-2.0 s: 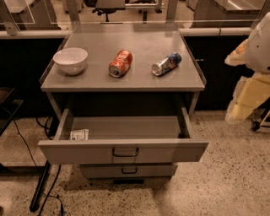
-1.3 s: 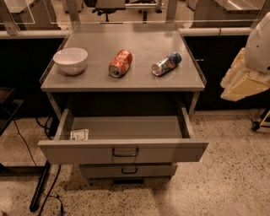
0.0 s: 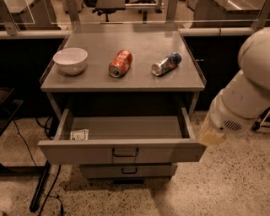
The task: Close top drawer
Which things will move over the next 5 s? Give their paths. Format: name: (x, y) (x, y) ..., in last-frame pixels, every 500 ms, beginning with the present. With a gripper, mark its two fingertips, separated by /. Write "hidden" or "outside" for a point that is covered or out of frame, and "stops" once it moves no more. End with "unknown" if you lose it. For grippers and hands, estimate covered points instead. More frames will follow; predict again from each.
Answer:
gray drawer with metal handle: (124, 133) (124, 133) (124, 133) (124, 133) (124, 132) (124, 132) (124, 131) (124, 127) (124, 123) stops
robot gripper with yellow fingers: (200, 136)/(200, 142) (190, 146)/(191, 151) (185, 150)/(186, 155) (179, 153)/(180, 158) (177, 150)/(178, 154) (175, 148)/(176, 152) (173, 154)/(175, 158) (170, 165)/(172, 169) (170, 168)/(172, 172) (170, 162)/(172, 166) (169, 150)/(171, 153)

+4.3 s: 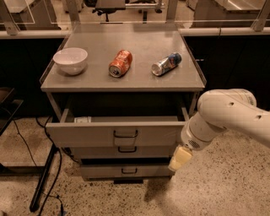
gray drawer with metal handle: (124, 121) (124, 121) (124, 121) (124, 121) (124, 121) (124, 121) (124, 121) (124, 120) (125, 116) (125, 113) (125, 113)
robot gripper with yellow fingers: (170, 166)/(172, 170) (169, 154)/(171, 158) (169, 142)/(170, 145) (164, 138)/(166, 141) (160, 134)/(162, 138) (158, 132)/(159, 135) (158, 132)/(160, 135) (156, 139)/(158, 142) (154, 147)/(155, 150) (153, 149)/(155, 153) (155, 138)/(157, 141)

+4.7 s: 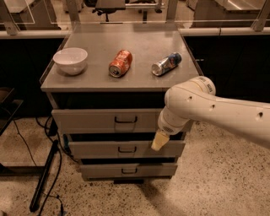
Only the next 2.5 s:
robot gripper with yellow fingers: (154, 146)/(155, 149) (156, 133)/(158, 136) (157, 125)/(158, 129) (156, 122)/(157, 125) stops

